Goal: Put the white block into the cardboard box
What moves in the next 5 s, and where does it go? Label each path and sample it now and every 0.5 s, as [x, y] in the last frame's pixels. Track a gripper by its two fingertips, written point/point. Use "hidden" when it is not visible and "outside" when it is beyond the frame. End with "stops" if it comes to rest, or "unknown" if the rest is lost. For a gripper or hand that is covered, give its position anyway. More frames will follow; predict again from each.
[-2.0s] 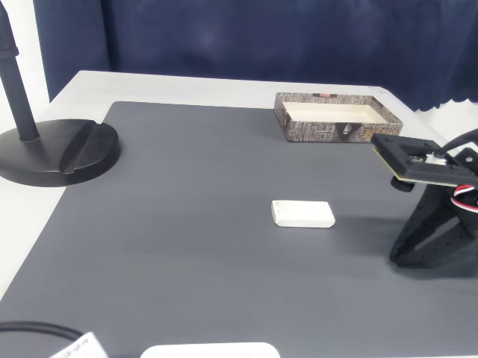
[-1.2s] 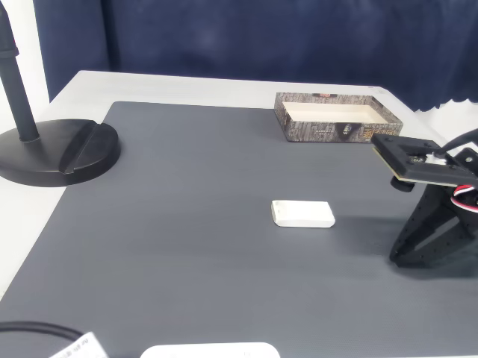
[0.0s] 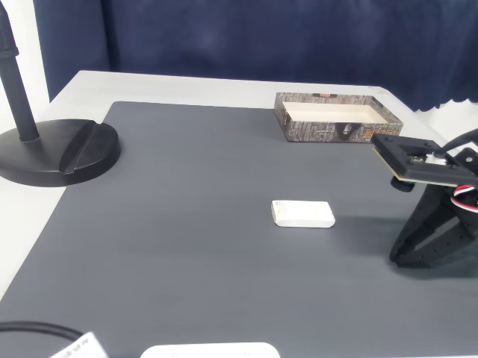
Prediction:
black robot gripper: [391, 258]/[398, 264] [398, 260]/[405, 266] [397, 257]/[404, 263] [366, 236]/[371, 242] [334, 215]/[338, 221] [311, 197]/[315, 203] [302, 186]/[306, 191] [302, 184]/[309, 197] [303, 186]/[315, 207] [305, 187]/[320, 217] [301, 192]/[315, 223]

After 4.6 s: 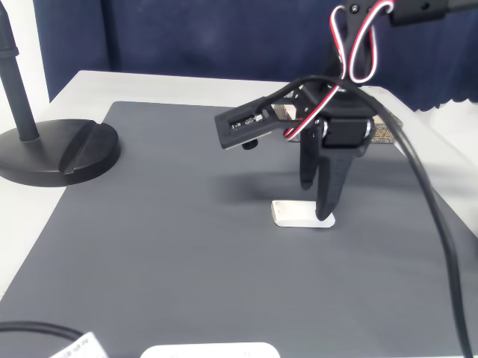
white rectangular block: [303, 214] [303, 214] [303, 214] [304, 214] [307, 213] [310, 212] [324, 175] [337, 140] [350, 108] [351, 97] [346, 101]
black robot gripper: [305, 187]/[321, 219] [299, 194]/[314, 224] [293, 200]/[307, 229] [291, 204]/[303, 231] [294, 204]/[305, 229] [297, 203]/[307, 226] [310, 166]/[319, 187] [327, 132]/[332, 150] [344, 101]/[344, 115] [345, 91]/[346, 103] [339, 94]/[342, 107]

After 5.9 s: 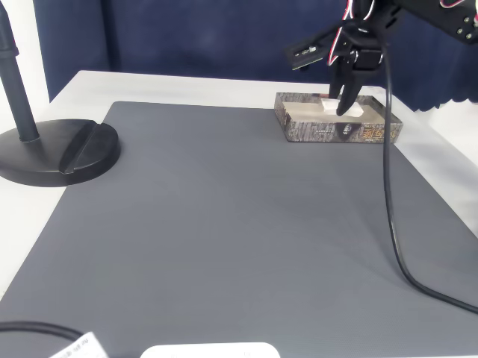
white rectangular block: [342, 108] [333, 113] [329, 117] [327, 119] stops
black robot gripper: [332, 99]/[339, 115] [324, 105]/[331, 120] [321, 101]/[329, 118] [322, 92]/[332, 111] [323, 83]/[334, 104] [335, 70]/[342, 89] [351, 106]/[357, 122] [367, 155]/[373, 167] [382, 204]/[390, 212] [383, 225]/[390, 232] [380, 238]/[387, 245]

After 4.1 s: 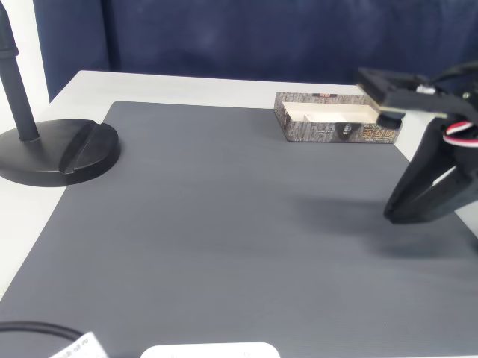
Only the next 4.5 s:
black robot gripper: [385, 214]/[393, 222] [382, 227]/[390, 235] [379, 241]/[386, 248] [377, 252]/[385, 259] [382, 253]/[389, 260] [386, 255]/[393, 262] stops

